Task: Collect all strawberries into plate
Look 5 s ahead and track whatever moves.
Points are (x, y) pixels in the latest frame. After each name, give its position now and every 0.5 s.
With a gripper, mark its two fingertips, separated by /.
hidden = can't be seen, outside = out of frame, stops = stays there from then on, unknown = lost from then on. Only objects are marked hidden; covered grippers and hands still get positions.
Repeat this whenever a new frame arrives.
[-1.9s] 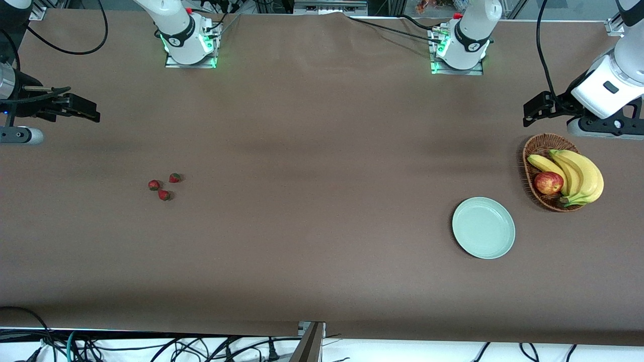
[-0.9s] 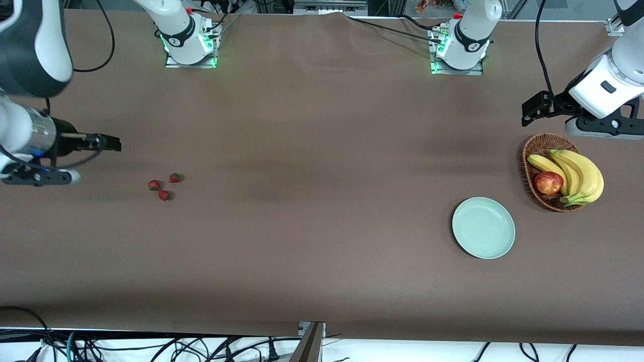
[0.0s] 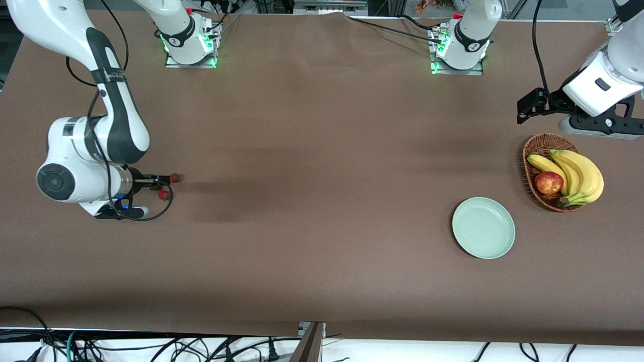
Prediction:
red strawberry: (174, 178) hidden hidden hidden hidden hidden hidden hidden (354, 175) hidden (359, 175)
robot's right gripper: (137, 181)/(166, 181) (150, 179)/(177, 179) (156, 176)/(182, 176) (160, 177)/(181, 177) (165, 178)/(180, 177) (172, 182)/(181, 182) (252, 185)/(261, 187) (327, 176)/(335, 179) (350, 175)/(359, 177) (350, 176)/(369, 181) (297, 192)/(325, 196)

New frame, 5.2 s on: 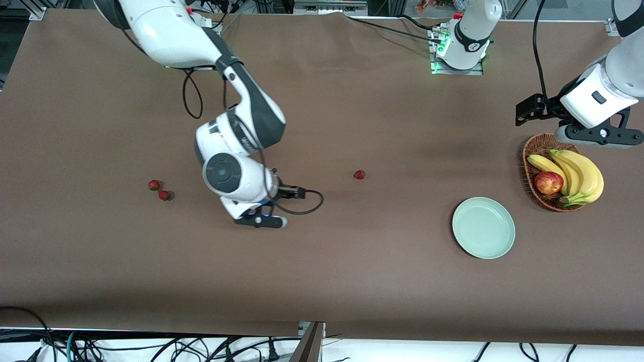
robot's left gripper: (517, 123)/(556, 127) (516, 123)/(556, 127) (498, 140)/(534, 144) (461, 172)/(494, 179) (385, 178)/(414, 182) (351, 174)/(378, 176) (346, 173)/(371, 176) (353, 175)/(366, 176) (375, 180)/(387, 180) (458, 200)/(470, 204) (475, 220)/(486, 225)
robot's right gripper: (270, 193)/(299, 196) (200, 197)/(231, 198) (162, 198)/(192, 196) (144, 197)/(171, 196) (145, 199)/(171, 196) (145, 198)/(171, 193) (147, 199)/(172, 193) (152, 198)/(171, 193) (158, 196)/(167, 194) (177, 195)/(186, 193) (253, 188)/(262, 189)

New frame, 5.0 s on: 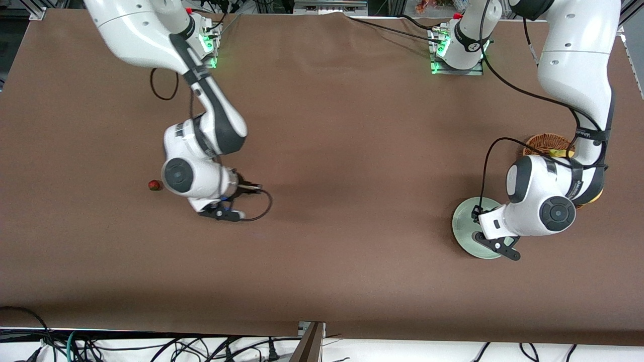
robot's left gripper: (476, 219)/(486, 225) (472, 218)/(488, 226) (472, 217)/(497, 230) (472, 213)/(498, 228) (459, 196)/(488, 210) (392, 182)/(421, 186) (366, 181)/(393, 180) (363, 179)/(388, 177) (362, 181)/(386, 179) (370, 181)/(379, 181) (399, 183)/(409, 183)
robot's right gripper: (248, 188)/(257, 190) (324, 187)/(333, 190) (359, 180)/(367, 183) (348, 180)/(368, 188) (264, 191)/(292, 195) (181, 193)/(212, 194) (138, 193)/(169, 192) (131, 192)/(159, 189) (134, 189)/(160, 187) (138, 187)/(161, 184) (148, 185)/(157, 184)

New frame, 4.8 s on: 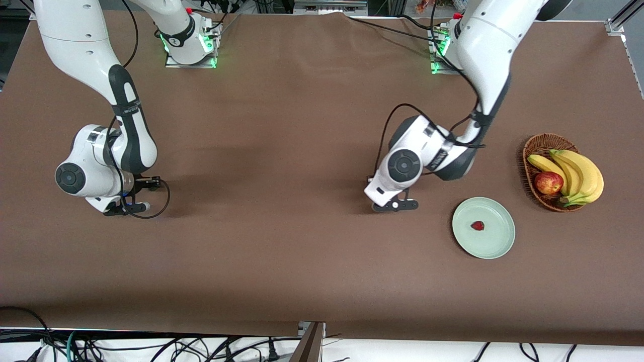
robot's left gripper: (380, 182)/(390, 182) (448, 198)/(458, 202) (468, 219)/(476, 224) (468, 223)/(480, 233) (458, 216)/(482, 233) (426, 198)/(453, 210) (406, 190)/(433, 199) (370, 184)/(397, 189) (367, 181)/(393, 183) (364, 182)/(388, 183) (370, 184)/(381, 184)
robot's right gripper: (146, 185)/(158, 184) (168, 185)/(176, 184) (234, 181)/(242, 183) (305, 186)/(313, 189) (346, 189)/(353, 192) (349, 186)/(365, 192) (287, 194)/(314, 195) (208, 201)/(240, 198) (148, 194)/(182, 191) (86, 165)/(123, 164) (72, 132)/(109, 129)

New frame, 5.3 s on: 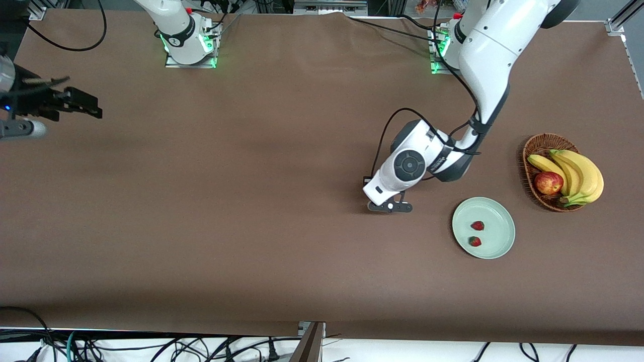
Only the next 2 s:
robot's left gripper: (375, 186)/(385, 186) (443, 193)/(454, 197) (494, 208)/(503, 215) (488, 207)/(501, 218) (483, 195)/(509, 215)
robot's right gripper: (60, 117)/(99, 115) (53, 102)/(94, 100) (53, 107)/(94, 106) (41, 108)/(83, 108) (40, 108)/(82, 108)

